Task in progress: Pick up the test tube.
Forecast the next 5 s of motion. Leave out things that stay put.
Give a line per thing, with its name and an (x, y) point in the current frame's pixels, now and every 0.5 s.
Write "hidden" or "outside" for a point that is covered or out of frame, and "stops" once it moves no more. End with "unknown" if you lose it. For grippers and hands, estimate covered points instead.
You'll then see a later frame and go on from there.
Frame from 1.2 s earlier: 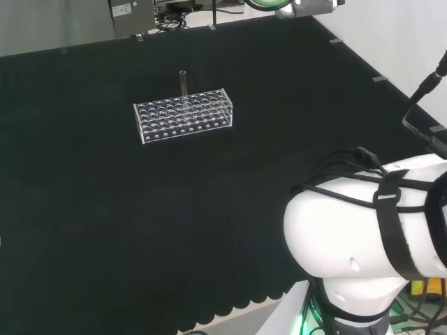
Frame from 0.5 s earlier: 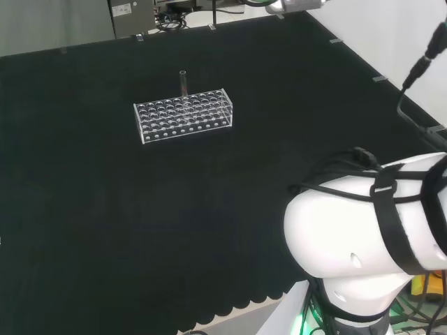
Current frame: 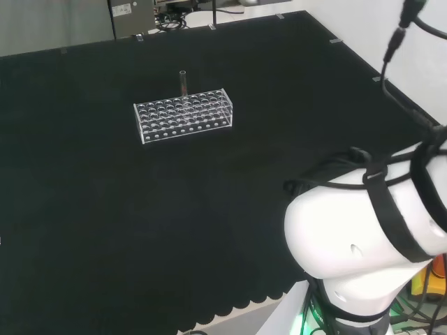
robot's hand: outside outside (182, 12) (178, 29) (179, 50) (181, 67) (179, 78) (180, 83) (180, 82) (179, 81) (176, 81)

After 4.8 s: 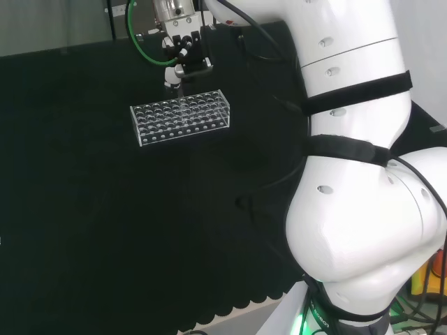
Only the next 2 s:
clear glass test tube: (181, 97) (181, 98) (182, 98) (183, 87) (184, 72)
robot's hand: (177, 81) (179, 81) (176, 79) (178, 66) (179, 51)

